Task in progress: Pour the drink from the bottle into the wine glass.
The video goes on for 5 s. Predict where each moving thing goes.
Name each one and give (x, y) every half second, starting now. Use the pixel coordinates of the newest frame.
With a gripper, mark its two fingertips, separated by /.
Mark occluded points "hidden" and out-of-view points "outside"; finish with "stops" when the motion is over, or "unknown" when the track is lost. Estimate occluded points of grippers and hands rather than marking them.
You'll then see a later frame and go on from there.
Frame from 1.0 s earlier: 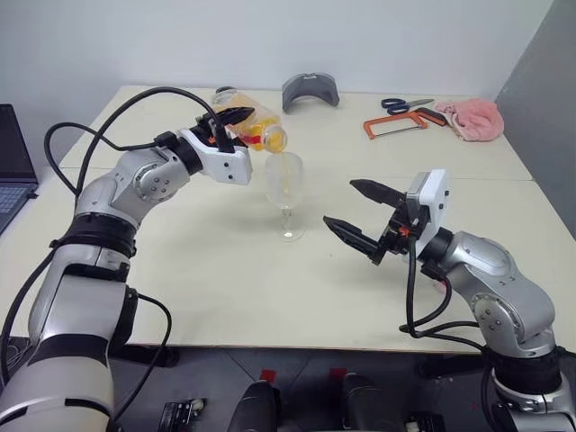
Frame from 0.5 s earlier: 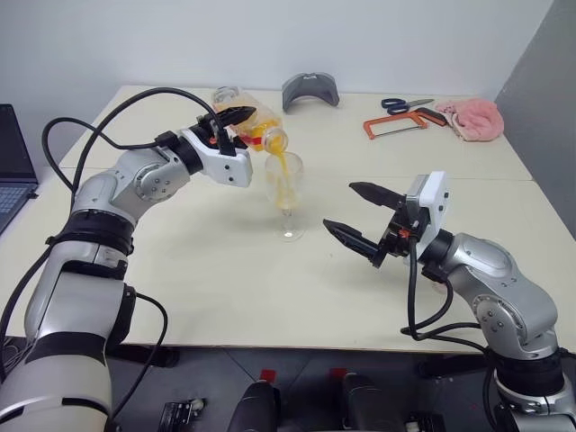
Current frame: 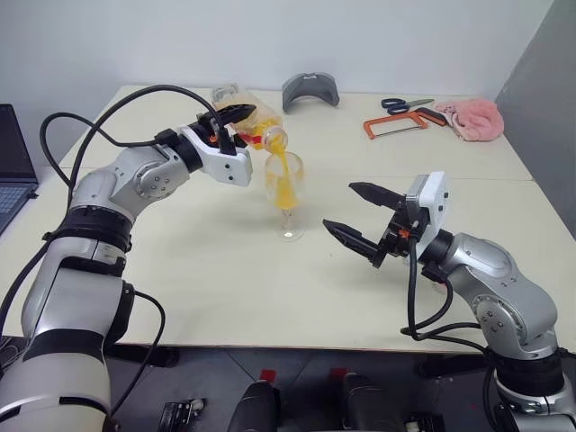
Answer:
clear plastic bottle of orange drink: (249, 117) (248, 115) (243, 113) (244, 113) (244, 113) (247, 110) (246, 110) (246, 111) (232, 129) (189, 165) (179, 183)
left gripper: (256, 107)/(248, 145) (255, 104)/(246, 142) (251, 103)/(242, 141) (252, 104)/(243, 142) (253, 103)/(244, 141) (255, 99)/(246, 139) (254, 99)/(245, 139) (253, 100)/(245, 139) (230, 117)/(234, 146) (170, 157)/(199, 164) (157, 179)/(190, 179)
right gripper: (322, 220)/(348, 185) (322, 220)/(348, 185) (321, 221)/(347, 186) (320, 221)/(347, 186) (320, 221)/(346, 186) (320, 221)/(346, 186) (320, 221)/(346, 186) (319, 222)/(345, 186) (311, 230)/(335, 192) (293, 248)/(315, 205) (286, 256)/(303, 209)

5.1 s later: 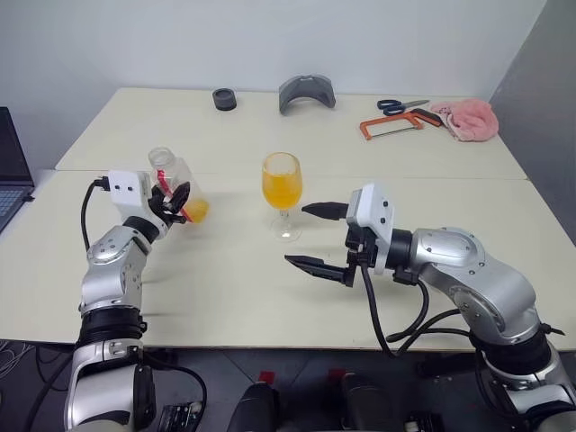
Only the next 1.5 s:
left gripper: (157, 183)/(189, 182) (158, 193)/(196, 197) (153, 202)/(193, 209) (148, 219)/(192, 226)
right gripper: (284, 257)/(301, 209) (286, 258)/(302, 212) (305, 258)/(326, 219) (332, 239)/(364, 219)

